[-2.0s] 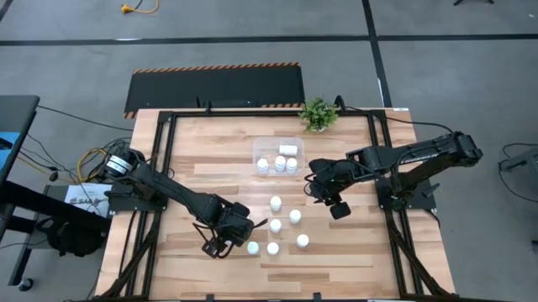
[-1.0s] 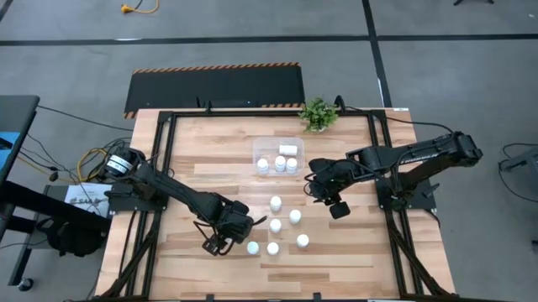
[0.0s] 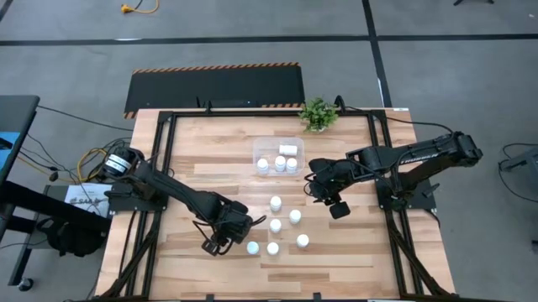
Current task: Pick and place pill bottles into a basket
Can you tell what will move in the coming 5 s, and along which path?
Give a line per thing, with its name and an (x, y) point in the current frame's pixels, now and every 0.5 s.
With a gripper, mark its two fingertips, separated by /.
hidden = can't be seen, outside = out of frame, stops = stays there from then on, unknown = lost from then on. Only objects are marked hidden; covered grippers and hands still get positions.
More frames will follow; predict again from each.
robot's left gripper: (233, 233)/(228, 241) (232, 215)/(227, 223) (242, 170)/(238, 178) (255, 140)/(252, 149) (269, 140)/(265, 147) (266, 143)/(263, 151) (265, 147)/(262, 154) (263, 149)/(261, 156) stops
robot's right gripper: (314, 202)/(310, 194) (313, 202)/(310, 194) (312, 197)/(309, 190) (307, 185)/(306, 178) stops

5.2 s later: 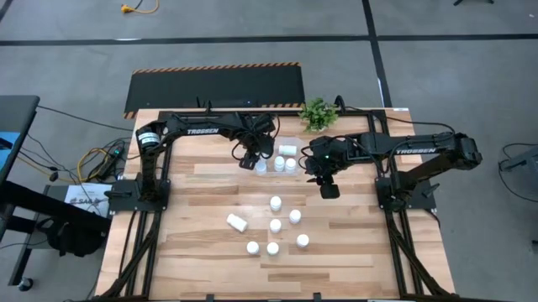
robot's left gripper: (262, 148)/(259, 159) (265, 143)/(262, 153) (255, 131)/(252, 143) (224, 137)/(221, 151) (209, 155)/(207, 169) (220, 179)/(217, 191) (221, 188)/(218, 199) stops
robot's right gripper: (307, 181)/(305, 174) (307, 181)/(305, 174) (307, 181)/(305, 174) (299, 181)/(298, 174) (298, 197)/(298, 189) (300, 212)/(300, 205) (295, 234)/(296, 227) (292, 224)/(294, 217) (294, 221)/(295, 207) stops

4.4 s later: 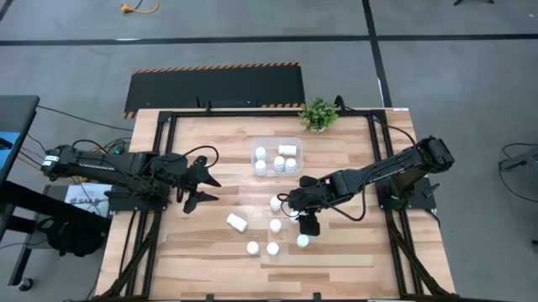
white pill bottle: (295, 216) hidden hidden hidden hidden hidden (279, 142) (274, 142) (270, 146) (270, 148) (270, 151)
robot's right gripper: (296, 219)/(296, 205) (296, 220)/(296, 207) (296, 222)/(296, 209) (293, 220)/(293, 210) (294, 218)/(294, 209) (285, 185)/(285, 176) (277, 145)/(278, 136) (273, 144)/(274, 137) (268, 149)/(269, 142) (268, 152)/(269, 145) (268, 154)/(269, 144)

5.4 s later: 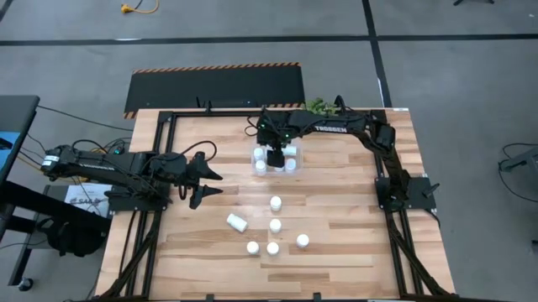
robot's left gripper: (223, 180)/(223, 191) (223, 180)/(223, 191) (223, 180)/(223, 191) (226, 180)/(224, 192) (232, 186)/(229, 199) stops
robot's right gripper: (268, 156)/(269, 145) (276, 151)/(277, 140) (292, 157)/(293, 145) (306, 169)/(307, 155) (322, 206)/(323, 190) (309, 236)/(312, 221) (303, 238)/(305, 224) (307, 242)/(308, 229) (310, 248)/(309, 234) (304, 246)/(303, 233) (302, 248)/(300, 235)

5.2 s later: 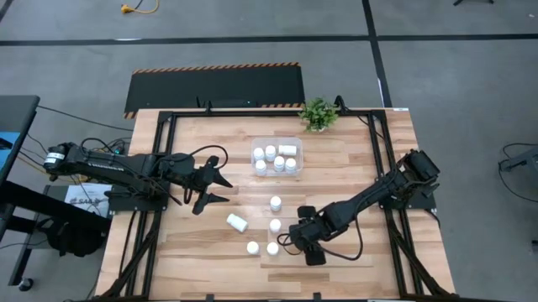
white pill bottle: hidden hidden hidden (280, 153) (275, 154) (270, 158) (268, 162) (267, 163) stops
robot's right gripper: (301, 246)/(300, 236) (294, 233)/(293, 223) (290, 198)/(288, 189) (285, 163)/(284, 154) (280, 155)/(278, 146) (274, 157)/(272, 149) (272, 163)/(270, 155) stops

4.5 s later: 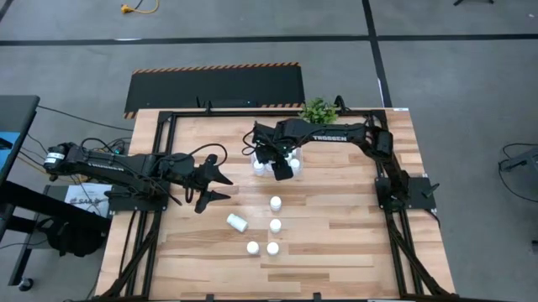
robot's left gripper: (233, 185)/(231, 197) (233, 185)/(231, 197) (233, 185)/(231, 197) (233, 185)/(231, 197) (233, 185)/(231, 197) (233, 186)/(231, 198) (243, 183)/(239, 197) (268, 189)/(263, 201) (278, 194)/(272, 205) (278, 197)/(272, 208) (279, 200)/(274, 211)
robot's right gripper: (274, 167)/(271, 158) (273, 167)/(270, 158) (273, 167)/(270, 158) (273, 167)/(270, 157) (274, 166)/(271, 157) (293, 186)/(290, 177) (302, 203)/(299, 193) (328, 188)/(330, 178) (318, 191)/(319, 179) (315, 194)/(316, 184) (316, 195)/(317, 185)

